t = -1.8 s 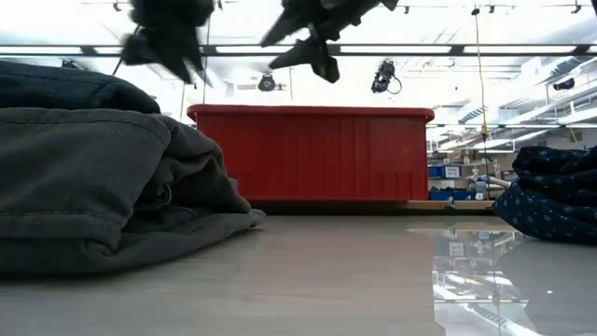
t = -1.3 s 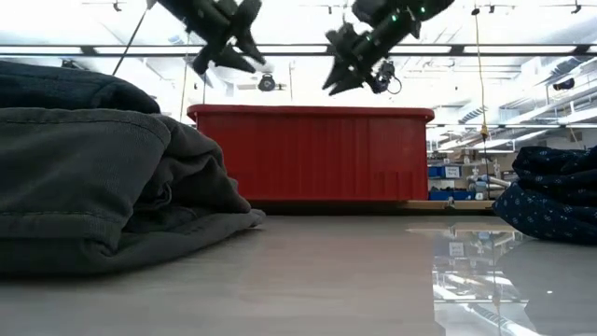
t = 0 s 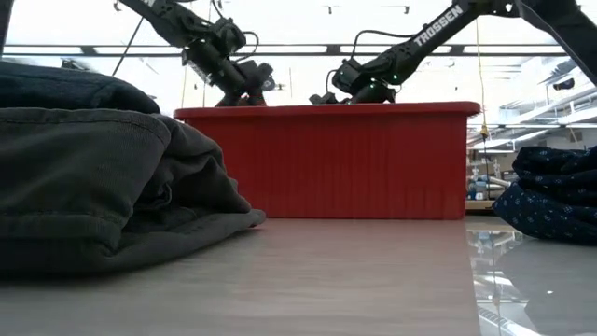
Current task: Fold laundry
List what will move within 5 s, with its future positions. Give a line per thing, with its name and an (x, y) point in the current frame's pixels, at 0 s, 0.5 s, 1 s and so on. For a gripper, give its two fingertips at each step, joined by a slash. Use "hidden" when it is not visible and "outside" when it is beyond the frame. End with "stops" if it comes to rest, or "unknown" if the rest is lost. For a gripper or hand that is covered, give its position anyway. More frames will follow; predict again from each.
light blue shorts: hidden hidden (272, 145) (273, 94) (259, 52) (260, 89) (287, 120) (319, 126) (322, 160) (316, 168) (363, 150)
robot's left gripper: (263, 124)/(271, 119) (248, 181)/(256, 179) (261, 160)/(261, 160) (283, 16)/(283, 16) outside outside (274, 59)/(274, 59) (323, 36)/(323, 36) (332, 111)/(332, 111) (318, 121)/(318, 121) (366, 61)/(366, 61)
robot's right gripper: (306, 146)/(312, 154) (306, 147)/(313, 154) (310, 140)/(316, 147) (306, 66)/(306, 71) (313, 83)/(313, 83) (317, 129)/(317, 129) (326, 117)/(327, 119) (359, 98)/(363, 106) (389, 64)/(392, 74) (394, 77)/(399, 84) (414, 116)/(420, 123)

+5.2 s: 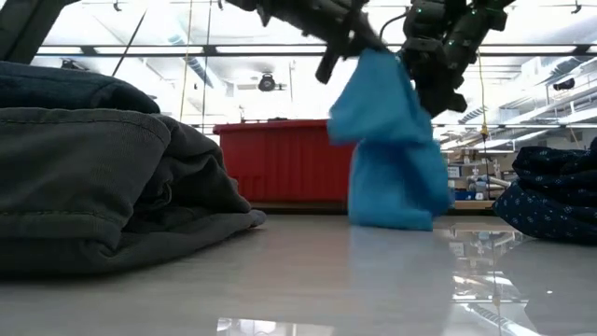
light blue shorts: (389, 146) (339, 187) (339, 203) (339, 203) (339, 203) (340, 196) (341, 164) (345, 124) (360, 139) (330, 197) (307, 205)
robot's left gripper: (389, 55)/(389, 55) (323, 129)/(324, 129) (286, 177)/(302, 172) (293, 200)/(305, 191) (298, 221)/(305, 216) (302, 215)/(303, 215) (292, 102)/(292, 102) (305, 46)/(305, 46) (285, 61)/(285, 61) (260, 177)/(263, 177) (224, 198)/(226, 198)
robot's right gripper: (411, 119)/(416, 126) (407, 110)/(413, 118) (407, 125)/(415, 134) (421, 170)/(431, 181) (411, 187)/(428, 200) (392, 214)/(394, 217) (382, 104)/(383, 105) (389, 68)/(390, 70) (401, 68)/(402, 70) (355, 152)/(367, 162) (359, 169)/(368, 180)

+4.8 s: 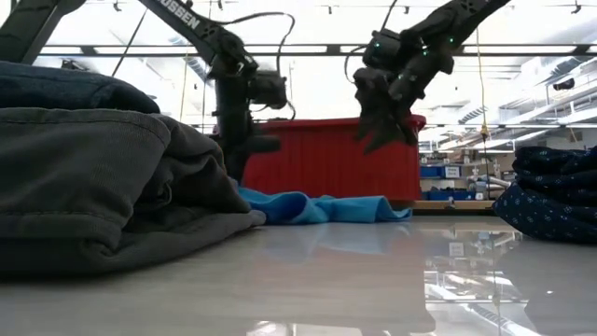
light blue shorts: (312, 206) (295, 202) (292, 203) (307, 209) (324, 213) (330, 214) (330, 214) (329, 214) (324, 212) (316, 206) (311, 202)
robot's left gripper: (235, 186)/(238, 186) (225, 185)/(228, 185) (227, 163)/(234, 162) (222, 185)/(227, 186) (241, 179)/(244, 175) (257, 156)/(252, 153) (238, 199)/(218, 200) (237, 218)/(226, 221) (218, 197)/(216, 198) (257, 144)/(256, 144) (251, 153)/(251, 152)
robot's right gripper: (354, 141)/(363, 153) (401, 218)/(408, 225) (385, 142)/(390, 153) (290, 186)/(299, 197) (381, 205)/(391, 209) (359, 122)/(367, 133) (337, 172)/(352, 187) (353, 230)/(365, 231) (384, 140)/(384, 141) (383, 119)/(387, 125) (321, 194)/(338, 210)

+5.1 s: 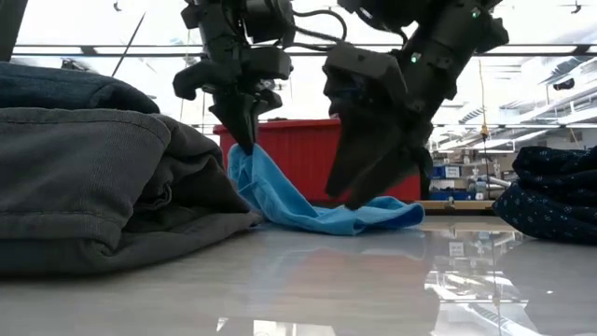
light blue shorts: (311, 202) (311, 202) (349, 189) (374, 181) (379, 188) (381, 198) (389, 204) (390, 208) (379, 208) (368, 209) (368, 209)
robot's left gripper: (250, 153)/(249, 153) (255, 152)/(254, 152) (254, 158)/(253, 158) (255, 167)/(255, 166) (296, 156)/(296, 155) (325, 177)/(333, 172) (345, 160)/(354, 152) (325, 211)/(335, 208) (314, 176)/(320, 173) (338, 161)/(338, 163) (338, 196)/(337, 199)
robot's right gripper: (331, 194)/(349, 208) (342, 232)/(359, 239) (446, 186)/(447, 186) (492, 123)/(492, 123) (445, 162)/(445, 162) (458, 207)/(466, 208) (427, 173)/(436, 176) (447, 219)/(454, 220) (418, 161)/(424, 166) (384, 174)/(398, 188) (387, 206)/(397, 212)

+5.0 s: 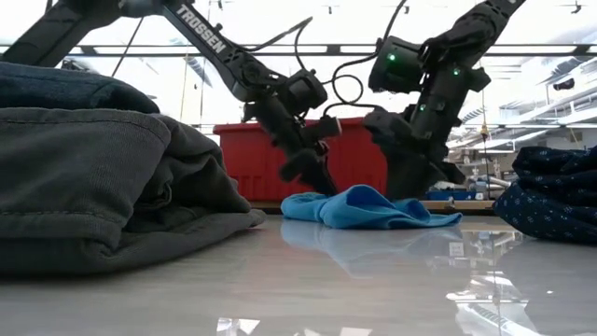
light blue shorts: (368, 209) (380, 197) (419, 208) (419, 208) (423, 209) (428, 209) (426, 209) (436, 205) (436, 205) (432, 203) (413, 207)
robot's left gripper: (338, 196)/(337, 199) (352, 169)/(352, 169) (398, 128)/(398, 128) (398, 130)/(399, 130) (405, 196)/(405, 196) (390, 208)/(390, 208) (356, 198)/(360, 195) (324, 162)/(341, 149) (334, 193)/(361, 167) (334, 223)/(359, 199) (324, 192)/(339, 173)
robot's right gripper: (387, 206)/(397, 212) (400, 168)/(401, 168) (458, 204)/(463, 204) (456, 179)/(468, 181) (479, 210)/(486, 211) (465, 191)/(470, 190) (473, 225)/(473, 225) (427, 150)/(434, 158) (393, 178)/(409, 197) (381, 199)/(396, 223) (401, 173)/(417, 193)

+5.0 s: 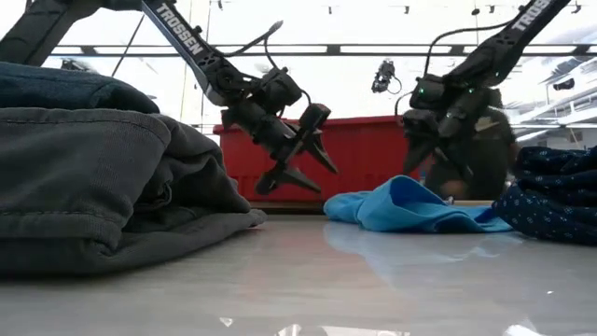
light blue shorts: (413, 207) (413, 207) (414, 206) (399, 196) (379, 185) (368, 188) (357, 192) (352, 197) (357, 203) (365, 206) (372, 209)
robot's left gripper: (324, 192)/(339, 173) (334, 216)/(352, 192) (347, 202)/(349, 199) (345, 122)/(345, 121) (348, 128)/(349, 130) (354, 167)/(352, 171) (347, 167)/(346, 174) (293, 155)/(300, 157) (334, 136)/(346, 130) (299, 219)/(311, 212) (300, 108)/(309, 100)
robot's right gripper: (401, 173)/(417, 193) (381, 191)/(398, 217) (371, 193)/(377, 201) (392, 156)/(392, 156) (416, 167)/(415, 167) (416, 155)/(410, 156) (390, 169)/(392, 173) (404, 204)/(404, 204) (401, 167)/(402, 169) (397, 223)/(398, 224) (363, 116)/(363, 119)

